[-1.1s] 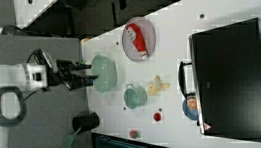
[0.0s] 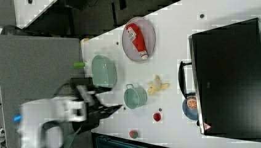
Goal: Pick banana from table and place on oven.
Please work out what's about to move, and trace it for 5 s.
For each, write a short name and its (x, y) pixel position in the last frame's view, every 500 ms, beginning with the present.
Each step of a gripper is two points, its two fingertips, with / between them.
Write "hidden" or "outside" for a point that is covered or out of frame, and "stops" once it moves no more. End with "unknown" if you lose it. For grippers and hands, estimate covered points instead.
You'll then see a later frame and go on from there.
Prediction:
plush peeled banana: (157, 85) (157, 85) (156, 84) (155, 82) (153, 80) (139, 75) (145, 74) (158, 75) (173, 78) (192, 83) (210, 88)
robot gripper: (112, 89)/(123, 105) (135, 86)/(144, 101) (146, 84)/(153, 96) (148, 84)/(154, 91) (150, 83)/(155, 86) (136, 79)/(141, 82) (141, 78)/(147, 83) (153, 79)/(160, 86) (157, 77)/(166, 87) (152, 73)/(164, 86) (148, 70)/(162, 85)

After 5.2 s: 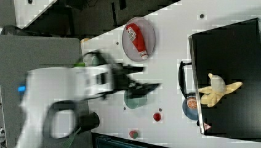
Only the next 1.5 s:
robot gripper: (146, 68)/(161, 84) (126, 77)/(139, 94) (106, 85)/(116, 104) (95, 90)/(104, 110)

